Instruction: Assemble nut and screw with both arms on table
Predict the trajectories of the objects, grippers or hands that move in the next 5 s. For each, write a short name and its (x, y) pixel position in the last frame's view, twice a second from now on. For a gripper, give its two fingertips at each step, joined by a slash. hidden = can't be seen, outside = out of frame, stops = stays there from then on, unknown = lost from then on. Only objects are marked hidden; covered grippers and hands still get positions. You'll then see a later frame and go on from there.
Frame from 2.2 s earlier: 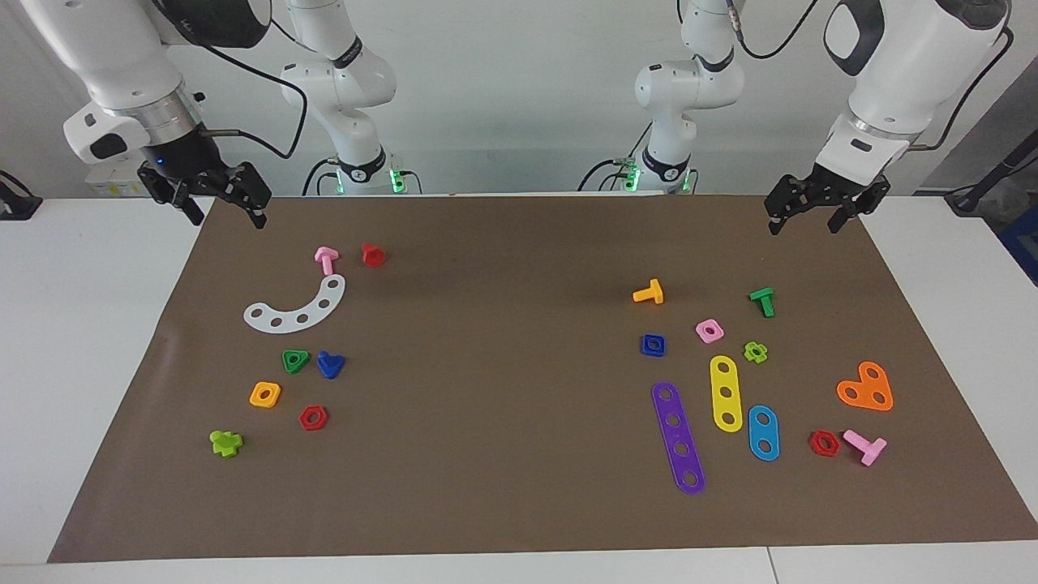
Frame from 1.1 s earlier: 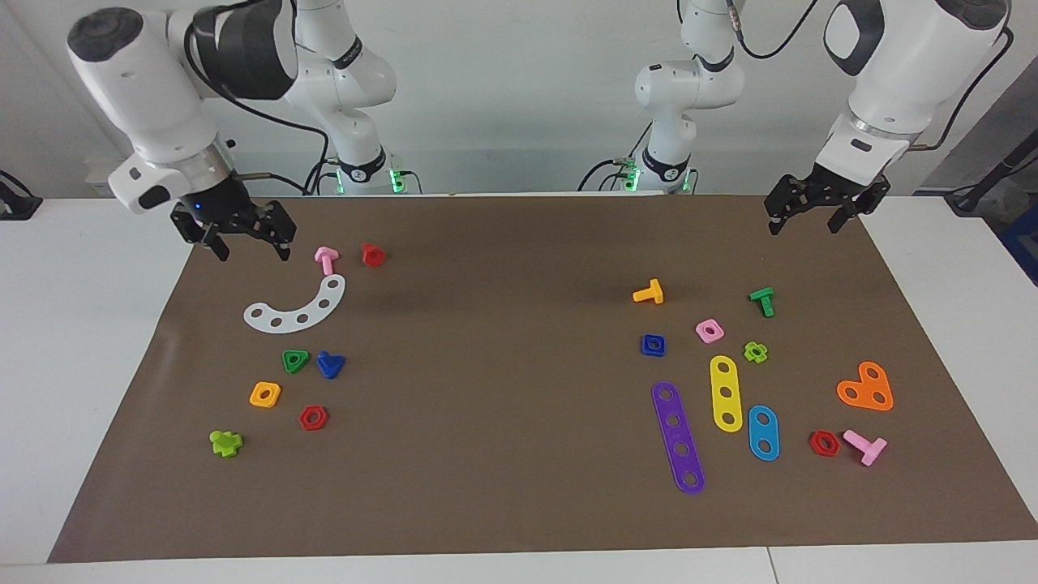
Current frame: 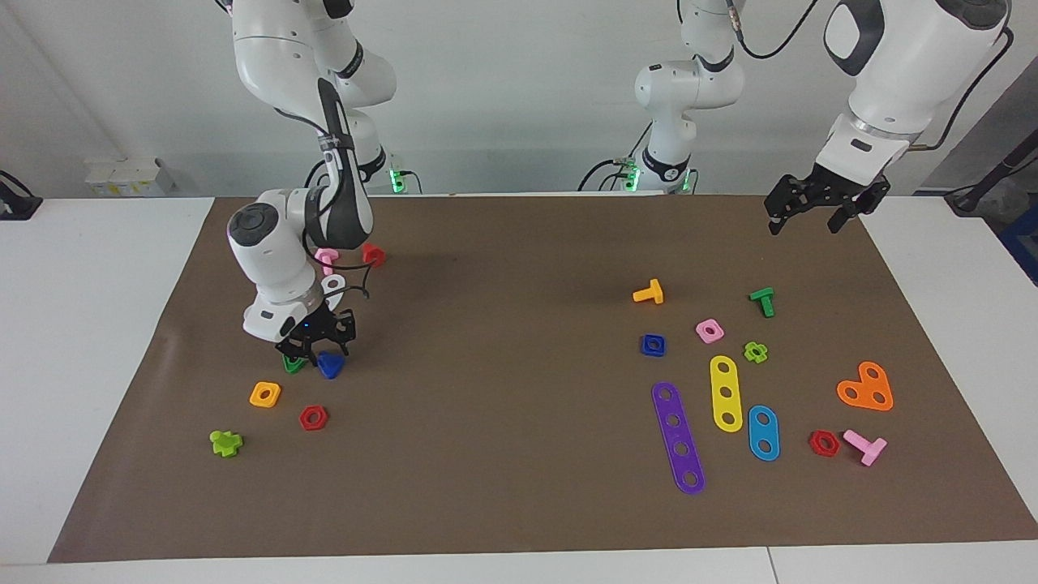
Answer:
blue triangular-head screw: (331, 365) (331, 365) (331, 366) (382, 349) (484, 335) (564, 350) (562, 358) stops
robot's left gripper: (777, 229)/(832, 227) (777, 229)/(832, 227) (777, 229)/(832, 227) (777, 229)/(832, 227) (777, 229)/(832, 227) (777, 229)/(832, 227) (777, 229)/(832, 227) (777, 229)/(832, 227) (762, 224)/(816, 223) (738, 245)/(786, 244) (680, 301)/(724, 302)
robot's right gripper: (315, 363)/(345, 352) (315, 362)/(338, 354) (326, 362)/(334, 359) (354, 344)/(363, 342) (521, 319)/(530, 318) (562, 345)/(570, 345) (555, 351)/(566, 350) (518, 338)/(565, 338) (372, 304)/(427, 308) (254, 241)/(310, 245) (180, 223)/(238, 224)

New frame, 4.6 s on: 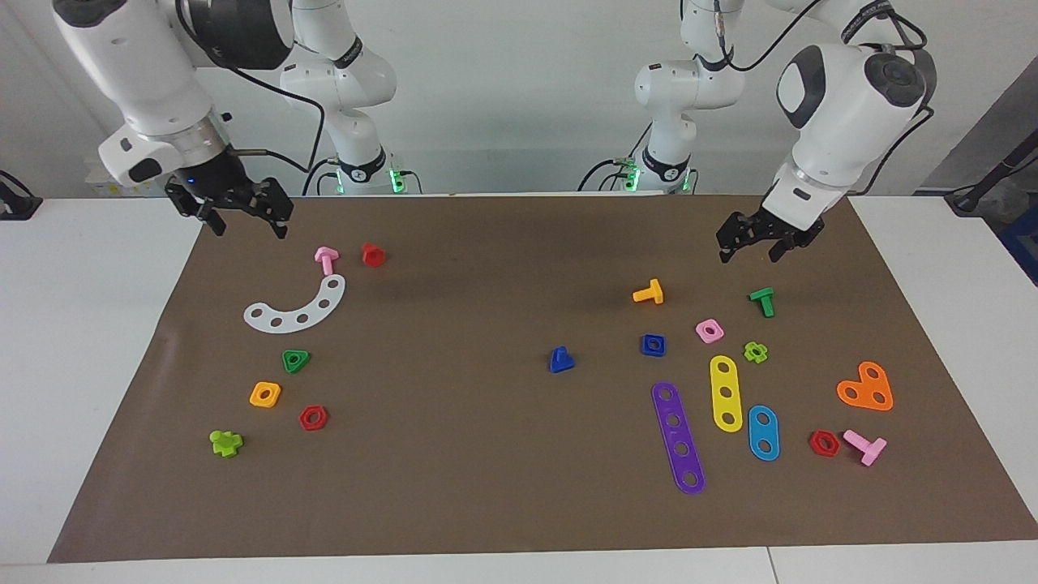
blue square nut: (652, 346) (652, 346) (652, 346) (652, 346) (652, 346) (652, 346) (652, 346) (652, 347) (647, 349) (628, 347) (594, 344)
robot's left gripper: (727, 257)/(773, 256) (667, 311)/(710, 312) (634, 343)/(673, 346) (635, 344)/(673, 349) (637, 341)/(672, 348) (638, 340)/(669, 347) (643, 342)/(664, 347) (643, 342)/(664, 346) (641, 348)/(662, 350) (615, 345)/(636, 342) (578, 345)/(600, 342)
robot's right gripper: (226, 232)/(283, 235) (186, 223)/(243, 224) (194, 213)/(254, 213) (200, 213)/(258, 213) stops

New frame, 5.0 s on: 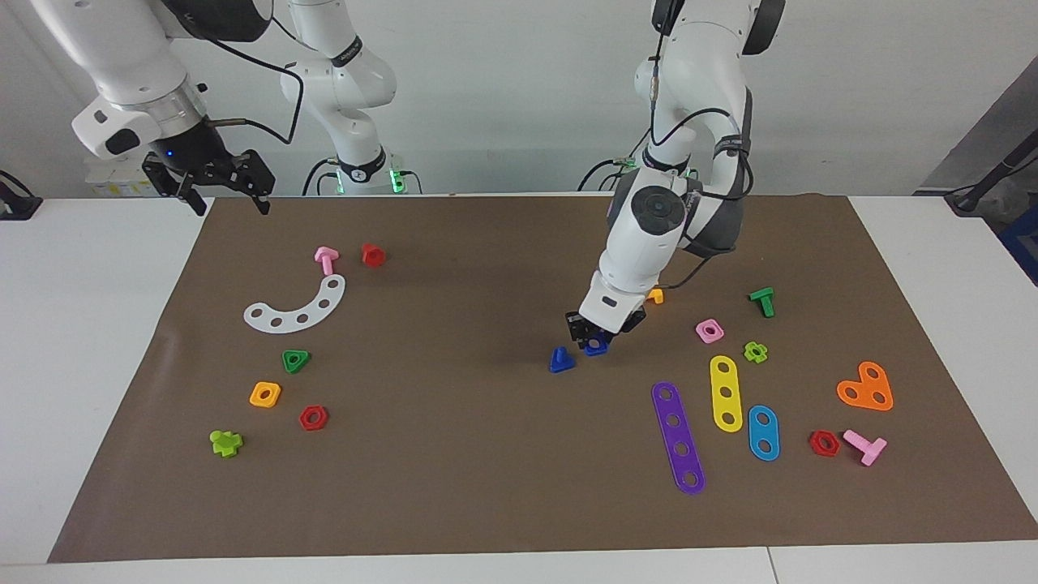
blue square nut: (595, 344) (577, 348) (565, 351) stops
robot's left gripper: (581, 345)/(603, 341) (559, 351)/(580, 348) (556, 350)/(577, 346) (553, 352)/(574, 348) (551, 354)/(572, 350) (552, 356)/(572, 352) (552, 357)/(572, 353) (546, 357)/(587, 349) (600, 358)/(645, 347) (732, 318)/(781, 314) (747, 259)/(798, 257)

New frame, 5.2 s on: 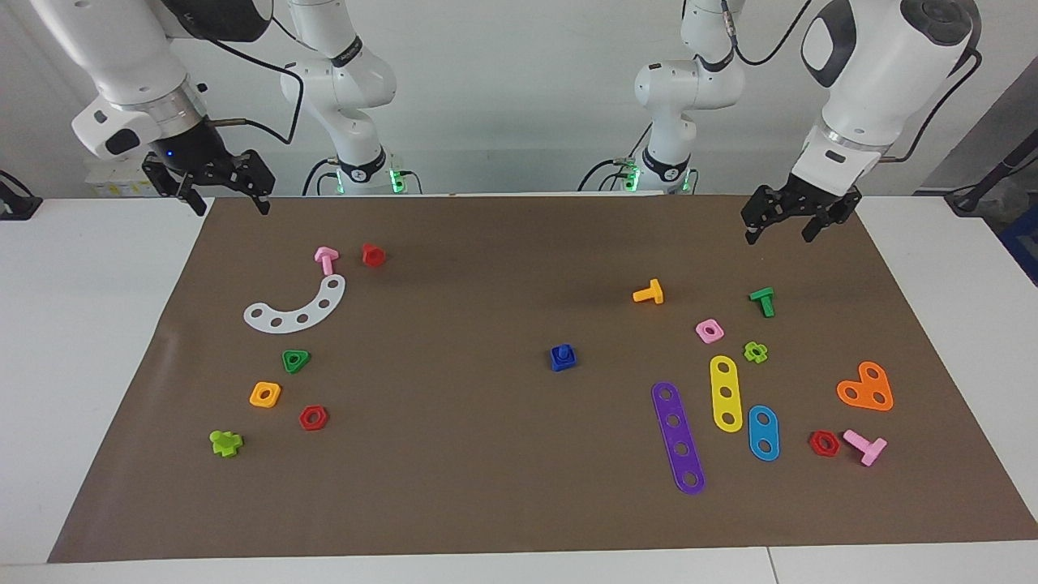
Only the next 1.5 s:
robot's left gripper: (754, 239)/(806, 237) (760, 236)/(813, 233) (781, 235)/(833, 229) (780, 234)/(832, 229)

